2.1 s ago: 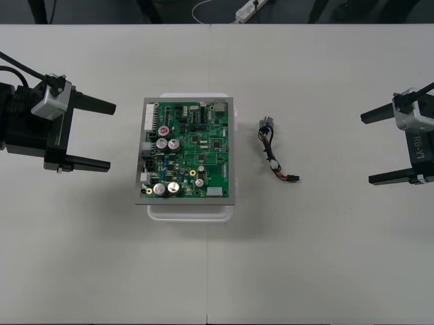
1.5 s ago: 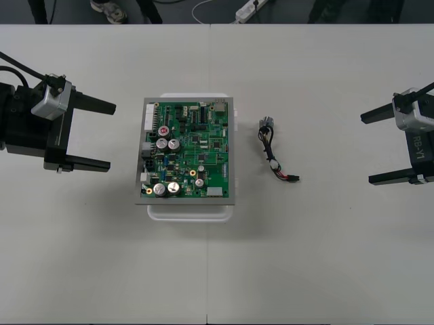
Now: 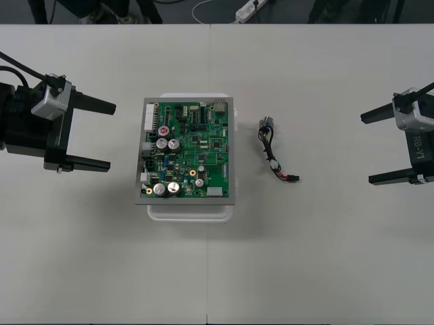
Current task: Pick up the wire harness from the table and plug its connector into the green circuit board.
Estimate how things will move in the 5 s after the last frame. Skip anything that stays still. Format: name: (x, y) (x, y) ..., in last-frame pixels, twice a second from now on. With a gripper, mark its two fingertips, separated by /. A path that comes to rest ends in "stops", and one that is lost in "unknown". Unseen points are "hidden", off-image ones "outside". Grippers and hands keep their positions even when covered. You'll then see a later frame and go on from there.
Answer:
robot's left gripper: (105, 163)/(111, 113) (105, 163)/(111, 113) (105, 163)/(111, 113) (110, 169)/(116, 120) (110, 167)/(116, 119) (111, 160)/(120, 109) (108, 165)/(120, 112) (117, 176)/(135, 122) (130, 175)/(147, 123) (152, 150)/(162, 97) (184, 142)/(189, 88)
robot's right gripper: (371, 177)/(364, 124) (371, 177)/(364, 124) (371, 177)/(364, 123) (371, 177)/(364, 124) (371, 178)/(364, 124) (370, 179)/(363, 125) (367, 183)/(359, 130) (355, 194)/(347, 144) (347, 189)/(338, 141) (336, 193)/(325, 147) (334, 194)/(326, 150)

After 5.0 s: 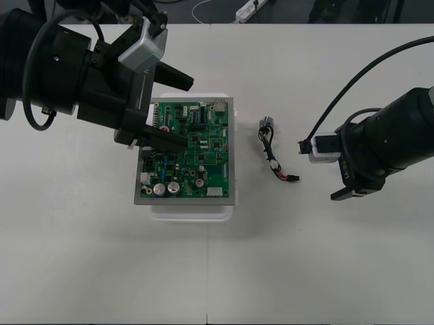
robot's left gripper: (184, 142)/(189, 88) (199, 134)/(202, 80) (203, 132)/(206, 77) stops
robot's right gripper: (334, 194)/(326, 150) (326, 191)/(321, 149) (317, 193)/(312, 152) (313, 195)/(311, 155) (304, 193)/(305, 155) (300, 189)/(303, 151) (299, 189)/(302, 151) (299, 191)/(301, 153) (298, 194)/(301, 156) stops

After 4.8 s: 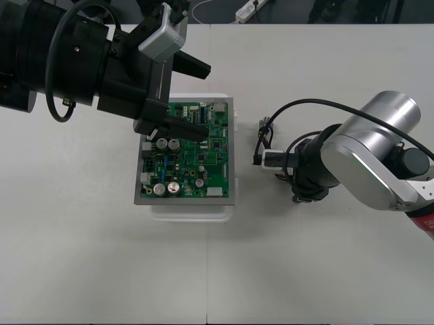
robot's right gripper: (297, 194)/(299, 156) (294, 196)/(297, 158) (292, 199)/(294, 161) (292, 199)/(295, 161) (292, 199)/(295, 161) (293, 199)/(296, 161) (295, 199)/(297, 161) (297, 186)/(298, 176) (298, 182)/(298, 179) (298, 182)/(299, 178) (303, 174)/(303, 171)

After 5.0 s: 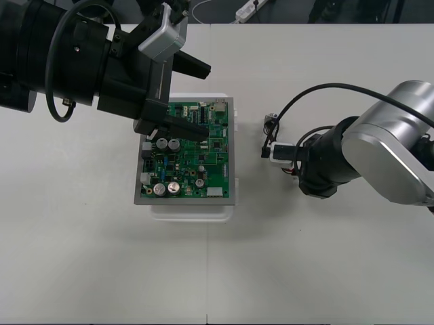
wire harness: (279, 146) (285, 140) (292, 130) (304, 122) (286, 134) (277, 144) (273, 152) (269, 160) (272, 158) (277, 153) (281, 149)
robot's left gripper: (204, 131)/(207, 77) (204, 131)/(207, 77) (204, 131)/(207, 77) (203, 133)/(206, 80) (178, 130)/(189, 85) (160, 125)/(180, 74) (142, 97)/(165, 44) (128, 81)/(157, 28) (111, 72)/(144, 18) (101, 68)/(137, 13) (94, 70)/(134, 11)
robot's right gripper: (303, 174)/(303, 171) (312, 166)/(312, 163) (319, 150)/(319, 146) (333, 141)/(333, 137) (319, 152)/(319, 148) (310, 166)/(309, 162) (305, 176)/(304, 172) (301, 189)/(299, 185) (304, 193)/(302, 190) (314, 185)/(311, 182) (326, 181)/(321, 180)

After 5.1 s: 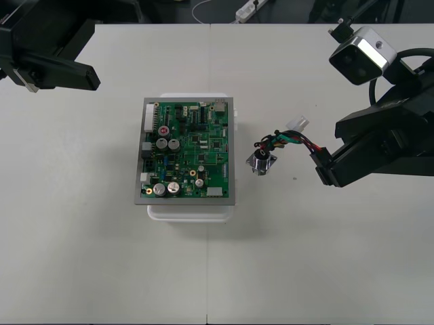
wire harness: (282, 148) (283, 148) (281, 155) (280, 162) (277, 185) (272, 210) (262, 218) (243, 212) (224, 205) (206, 201) (188, 196)
robot's left gripper: (93, 71)/(134, 12) (88, 91)/(126, 36) (88, 92)/(126, 37) (88, 92)/(126, 37) (87, 92)/(126, 36) (86, 91)/(125, 35) (88, 99)/(125, 40) (101, 127)/(140, 68) (102, 130)/(142, 70) (103, 135)/(144, 72) (108, 142)/(149, 80)
robot's right gripper: (328, 181)/(323, 180) (332, 181)/(327, 180) (329, 186)/(324, 185) (326, 196)/(321, 196) (325, 207)/(321, 207) (319, 243)/(314, 243) (312, 258)/(308, 257) (285, 228)/(283, 228) (264, 230)/(261, 230) (238, 214)/(237, 215) (219, 224)/(217, 224)

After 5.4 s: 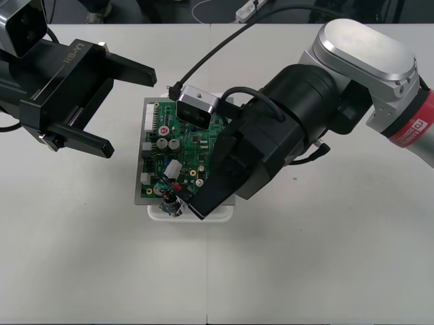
wire harness: (173, 192) (159, 187) (166, 189) (184, 189) (193, 190) (195, 191) (196, 193) (197, 194) stops
robot's left gripper: (108, 142)/(148, 80) (106, 138)/(143, 77) (96, 138)/(132, 76) (95, 141)/(131, 80) (94, 140)/(130, 79) (94, 145)/(132, 81) (93, 163)/(136, 96) (97, 185)/(145, 113) (102, 204)/(154, 129) (108, 230)/(166, 153) (118, 239)/(178, 160)
robot's right gripper: (197, 214)/(197, 215) (177, 205)/(177, 206) (189, 217)/(188, 218) (215, 213)/(213, 214) (228, 217)/(226, 218) (229, 216)/(226, 218) (230, 221)/(228, 221) (230, 221)/(228, 222) (231, 223)/(229, 223) (231, 224)/(229, 224) (231, 226)/(229, 227)

